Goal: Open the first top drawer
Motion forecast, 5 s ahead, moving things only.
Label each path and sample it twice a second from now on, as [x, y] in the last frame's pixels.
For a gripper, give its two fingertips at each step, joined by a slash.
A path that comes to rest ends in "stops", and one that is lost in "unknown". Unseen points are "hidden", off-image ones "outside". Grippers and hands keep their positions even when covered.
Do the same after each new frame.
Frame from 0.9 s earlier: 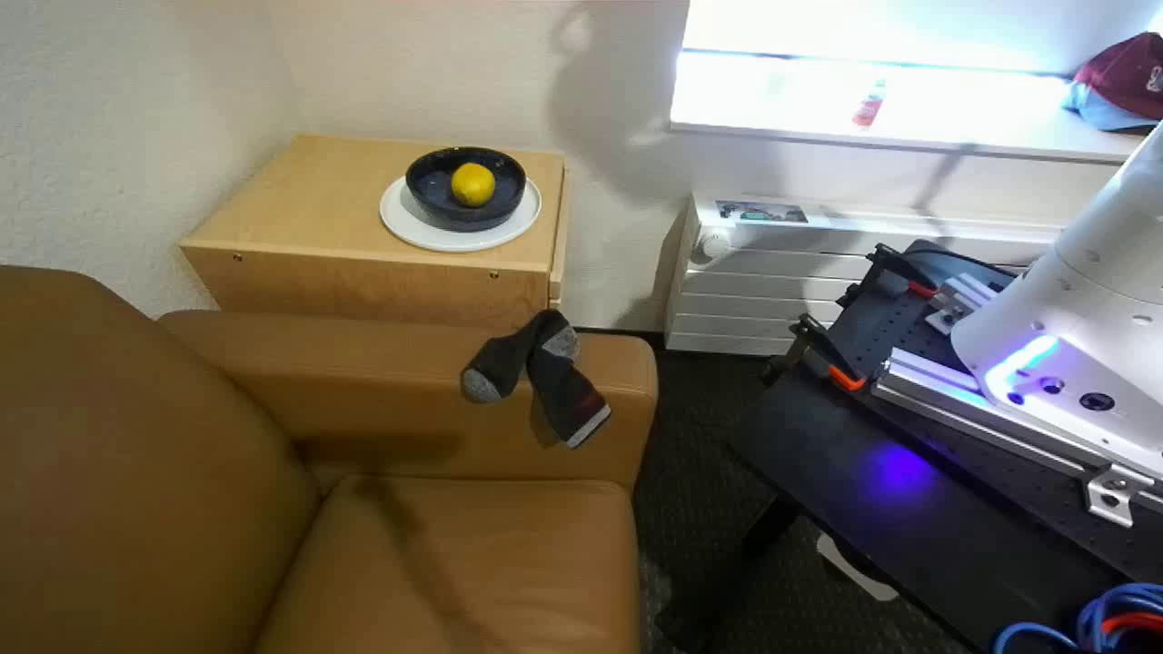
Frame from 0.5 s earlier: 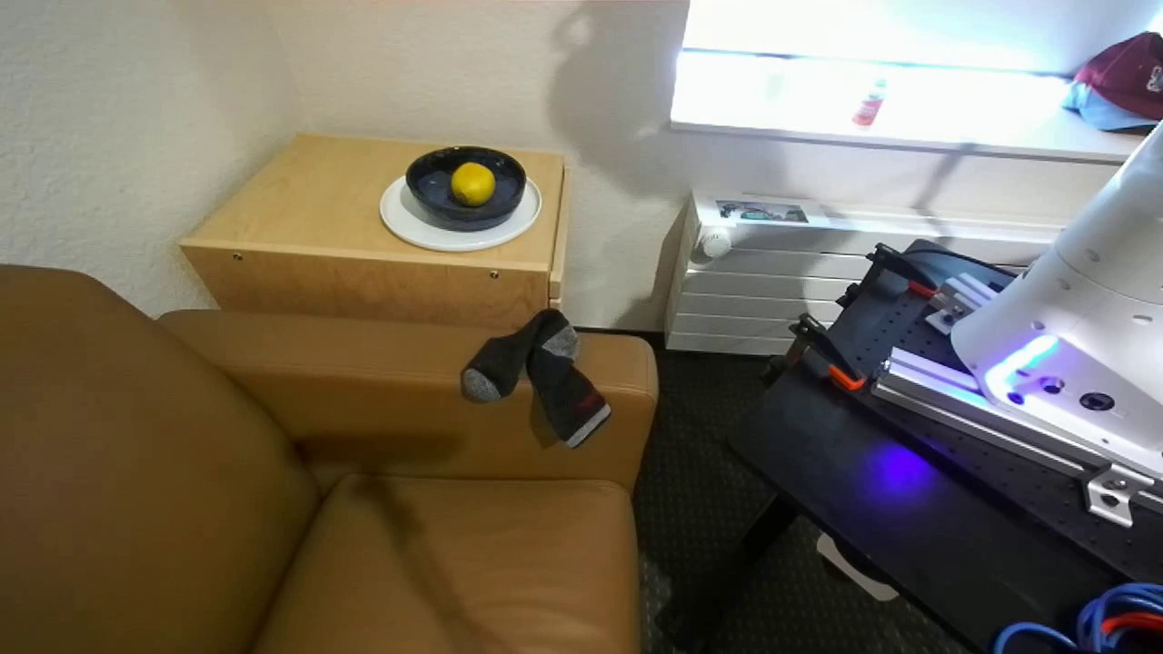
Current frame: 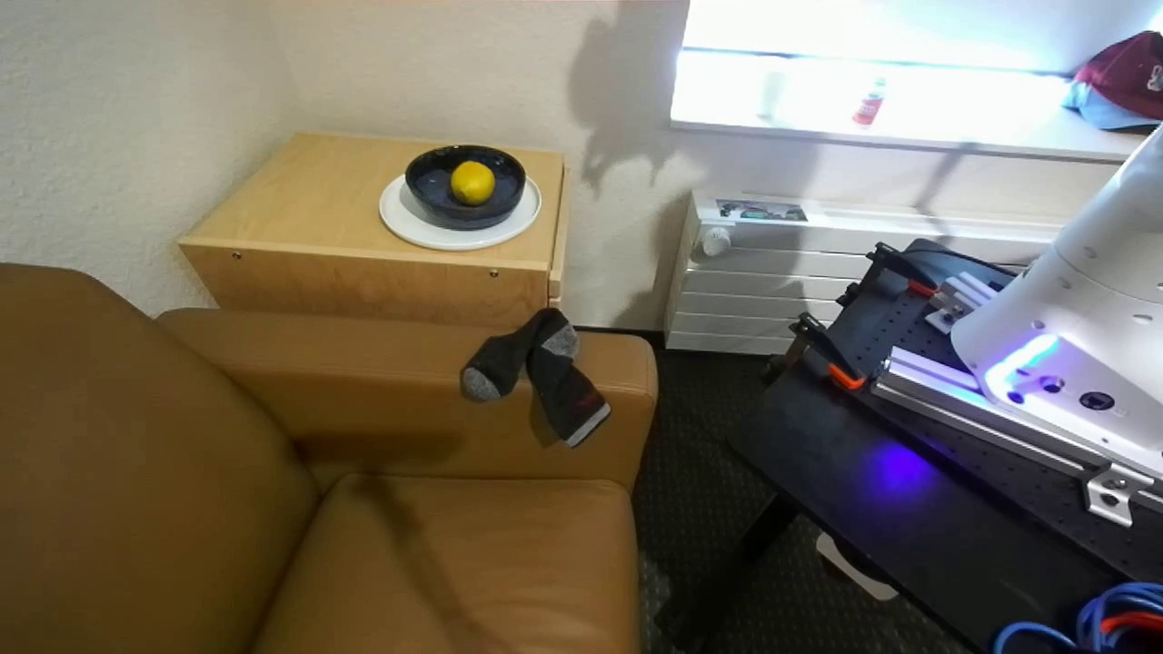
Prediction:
gripper: outside [859, 35]/[799, 37] [773, 92]/[713, 80] [739, 124]/[681, 114] [708, 144]/[655, 133] [660, 168]/[613, 153] [651, 176]/[604, 163] [630, 200]/[586, 189] [618, 204]/[574, 191] stops

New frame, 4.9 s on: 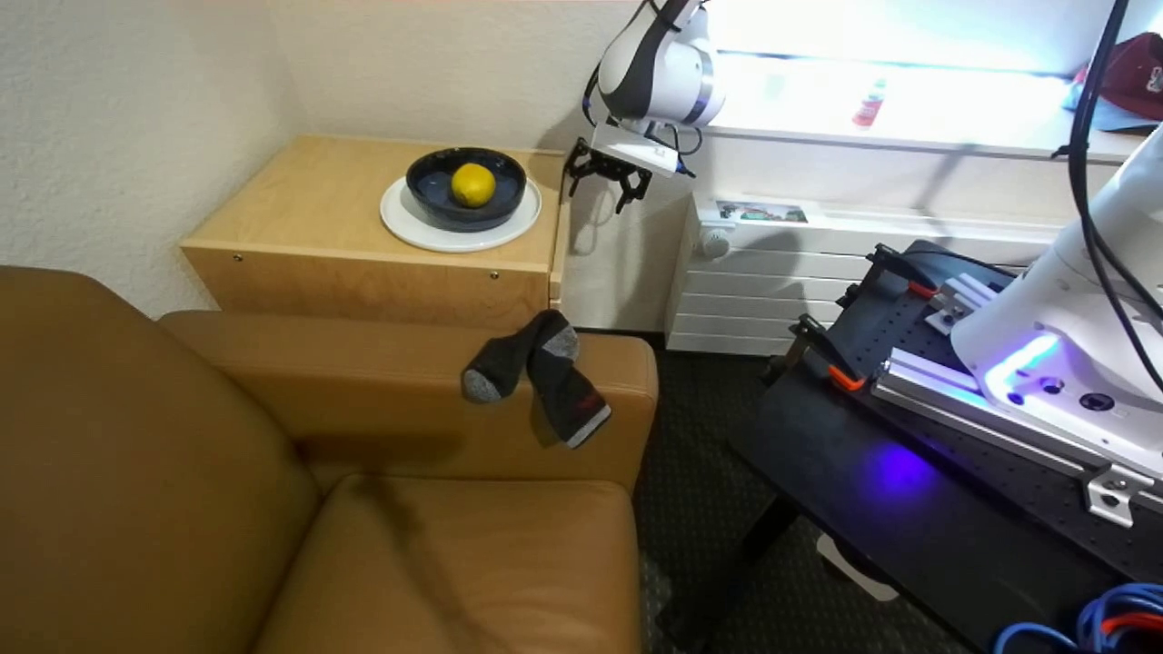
light wooden top drawer: [494, 231] [494, 231] [494, 231] [494, 231] [494, 231] [497, 231] [518, 232] [560, 233] [590, 235] [607, 236] [610, 236]
gripper: [616, 210]/[574, 195] [613, 214]/[571, 199] [608, 229]/[566, 214] [605, 227]/[564, 212] [604, 228]/[563, 211] [604, 228]/[564, 211] [629, 227]/[588, 212] [676, 225]/[632, 214] [707, 224]/[662, 216] [719, 223]/[673, 218] [723, 222]/[677, 218]

